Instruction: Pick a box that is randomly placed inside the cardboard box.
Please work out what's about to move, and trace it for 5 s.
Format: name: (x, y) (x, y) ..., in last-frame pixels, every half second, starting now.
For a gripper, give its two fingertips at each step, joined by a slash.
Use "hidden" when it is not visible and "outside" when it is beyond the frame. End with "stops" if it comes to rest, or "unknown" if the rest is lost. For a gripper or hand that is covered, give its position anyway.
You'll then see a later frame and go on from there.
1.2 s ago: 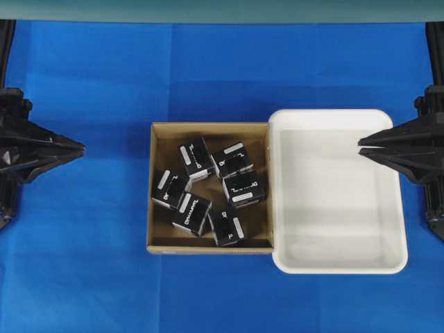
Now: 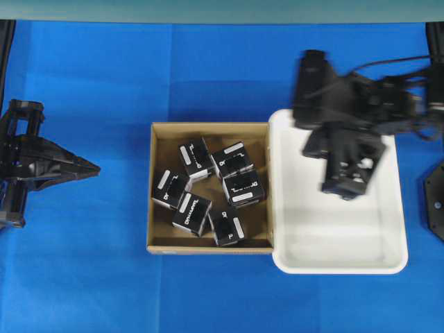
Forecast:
small black box with white label: (244, 188) (244, 188) (244, 188) (244, 188) (245, 189) (246, 193) (246, 195) (243, 185) (265, 156) (302, 125) (315, 133)
robot's right gripper: (303, 155)/(303, 155) (258, 154)/(258, 153) (247, 185)/(246, 179) (251, 208)/(238, 163) (255, 211)/(241, 167) (255, 221)/(241, 177) (252, 221)/(239, 179) (246, 206)/(237, 178) (269, 169)/(262, 137) (308, 136)/(306, 106) (322, 147)/(320, 119)

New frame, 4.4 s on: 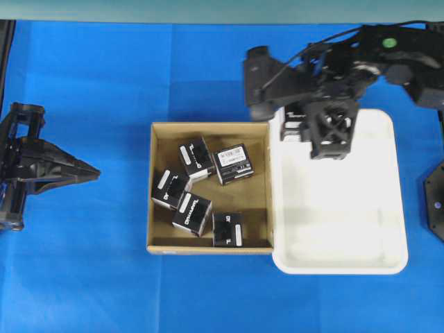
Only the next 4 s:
small black box with white label: (300, 123) (313, 131) (314, 138) (304, 143) stops
robot's left gripper: (87, 168)/(87, 168) (90, 169)/(90, 169) (90, 170)/(90, 170) (90, 173)/(90, 173) (91, 172)/(91, 172) (91, 172)/(91, 172) (87, 171)/(87, 171) (87, 169)/(87, 169) (62, 157)/(62, 157)
robot's right gripper: (302, 139)/(298, 109) (324, 145)/(322, 117) (314, 153)/(313, 126) (304, 156)/(303, 130) (300, 165)/(298, 122) (302, 149)/(305, 103) (308, 129)/(319, 78) (365, 147)/(369, 86) (404, 173)/(401, 109)

